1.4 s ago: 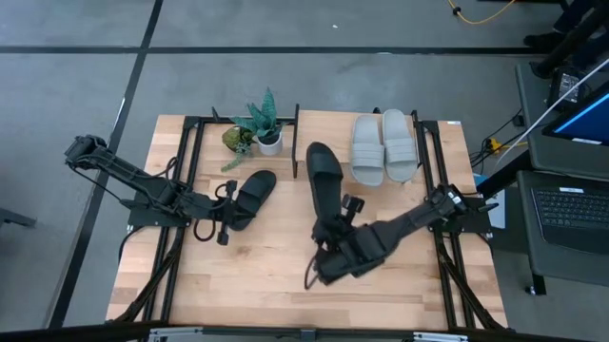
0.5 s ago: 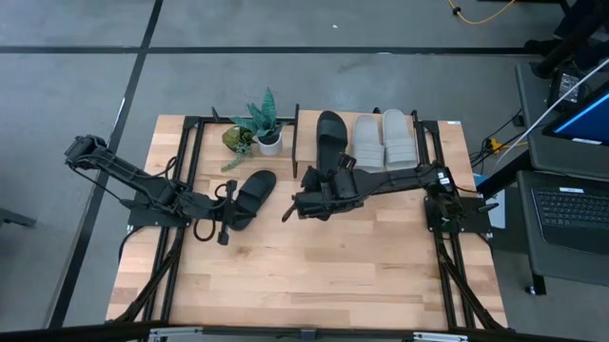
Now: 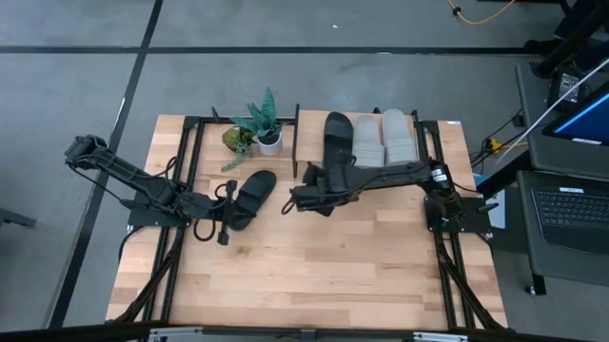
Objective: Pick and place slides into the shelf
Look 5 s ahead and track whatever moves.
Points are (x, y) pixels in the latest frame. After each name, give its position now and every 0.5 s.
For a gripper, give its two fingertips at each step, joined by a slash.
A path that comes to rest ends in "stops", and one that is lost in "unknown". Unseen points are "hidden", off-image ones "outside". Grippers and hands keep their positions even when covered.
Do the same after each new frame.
black slide sandal: (338, 145) (339, 145) (339, 144) (340, 141) (341, 137) stops
robot's left gripper: (256, 216)/(256, 216) (256, 216)/(256, 216) (256, 216)/(256, 216) (256, 216)/(256, 216) (256, 216)/(256, 216) (256, 216)/(256, 216) (256, 216)/(256, 216) (256, 216)/(256, 216) (256, 216)/(256, 216) (256, 216)/(256, 216) (245, 232)/(245, 232)
robot's right gripper: (331, 176)/(332, 175) (334, 175)/(335, 175) (334, 174)/(335, 173) (335, 170)/(335, 169) (336, 166)/(336, 165) (337, 162)/(338, 161) (337, 163)/(338, 161) (336, 166)/(339, 157) (325, 162)/(330, 153) (324, 169)/(325, 169) (316, 219)/(316, 219)

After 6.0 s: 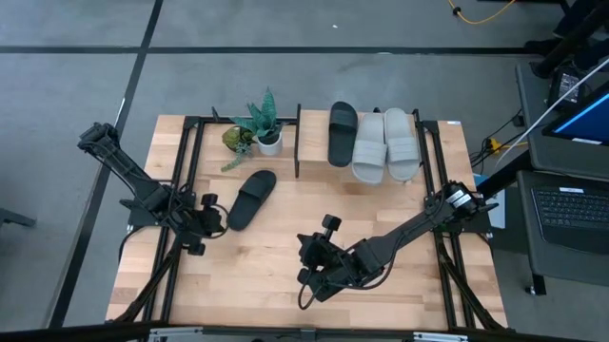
robot's left gripper: (224, 231)/(224, 231) (225, 230)/(225, 230) (226, 234)/(226, 234) (228, 235)/(228, 235) (233, 232)/(233, 232) (235, 226)/(235, 229) (239, 215)/(237, 229) (242, 201)/(242, 214) (242, 186)/(245, 200) (241, 180)/(242, 193) (247, 190)/(247, 194)

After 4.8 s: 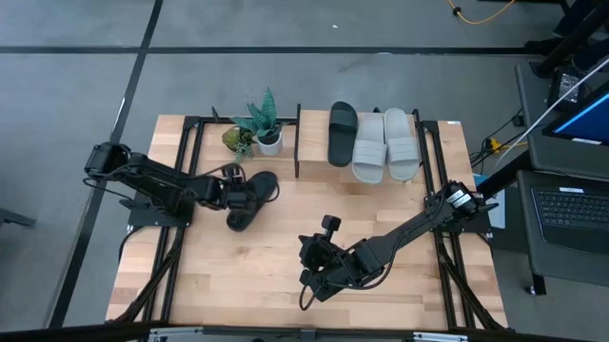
black slide sandal: (252, 201) (254, 213) (256, 224) (260, 226) (266, 215) (271, 203) (275, 197) (276, 197) stops
robot's left gripper: (244, 186)/(245, 195) (248, 191)/(249, 191) (252, 202)/(252, 202) (260, 213)/(260, 213) (265, 194)/(265, 194) (272, 186)/(272, 186) (273, 180)/(274, 180) (275, 182)/(275, 182) (275, 184)/(275, 184) stops
robot's right gripper: (300, 237)/(301, 236) (301, 237)/(301, 236) (300, 240)/(301, 239) (300, 244)/(300, 244) (289, 261)/(289, 261) (278, 251)/(278, 249) (265, 251)/(264, 239) (262, 240)/(261, 230) (266, 227)/(266, 218) (267, 226)/(266, 217) (267, 221)/(266, 212)

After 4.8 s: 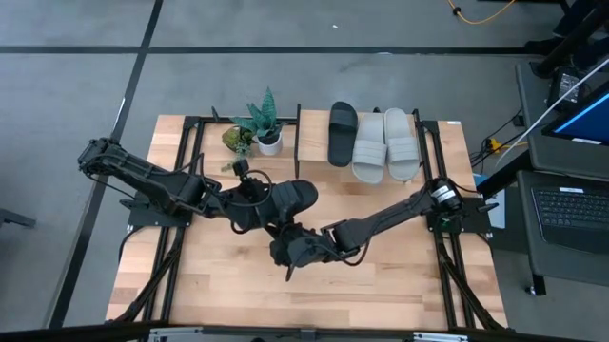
robot's right gripper: (265, 225)/(264, 215) (270, 220)/(269, 213) (277, 219)/(276, 214) (280, 217)/(279, 214) (280, 216)/(280, 216) (270, 228)/(271, 223) (266, 237)/(267, 231) (268, 228)/(271, 219) (265, 215)/(274, 199) (281, 205)/(293, 192) (285, 202)/(291, 195)

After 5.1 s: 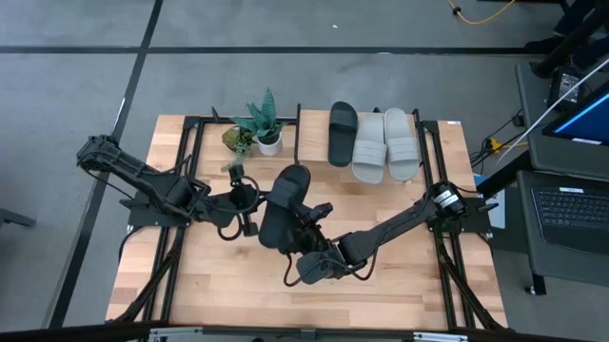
black slide sandal: (285, 206) (285, 208) (285, 209) (290, 202) (291, 191) (299, 178) (306, 151) (312, 143) (324, 149) (322, 139) (320, 132)
robot's left gripper: (272, 196)/(272, 196) (272, 199)/(272, 199) (271, 201)/(271, 202) (271, 199)/(272, 206) (266, 211)/(266, 217) (258, 219)/(258, 219) (258, 214)/(258, 214) (259, 203)/(259, 203) (262, 195)/(262, 195) (263, 185)/(263, 185) (263, 184)/(263, 184)
robot's right gripper: (285, 202)/(291, 195) (286, 201)/(291, 195) (288, 198)/(288, 198) (292, 194)/(293, 194) (297, 183)/(298, 182) (299, 165)/(300, 165) (307, 140)/(307, 139) (318, 127)/(319, 126) (332, 135)/(332, 134) (328, 127)/(329, 127) (328, 119)/(329, 118)

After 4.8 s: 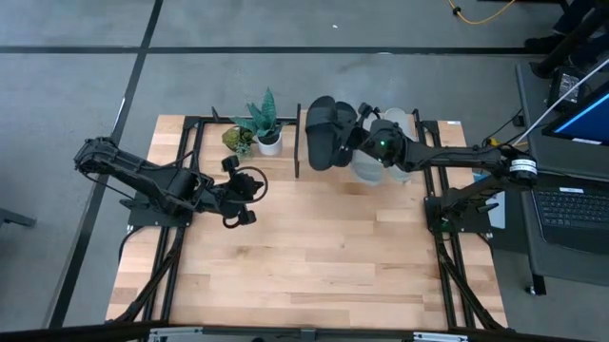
robot's right gripper: (327, 121)/(327, 121) (324, 121)/(325, 120) (323, 118)/(324, 117) (320, 117)/(320, 117) (316, 122)/(317, 120) (315, 125)/(318, 117) (311, 122)/(315, 112) (317, 154)/(318, 145) (314, 171)/(314, 162) stops

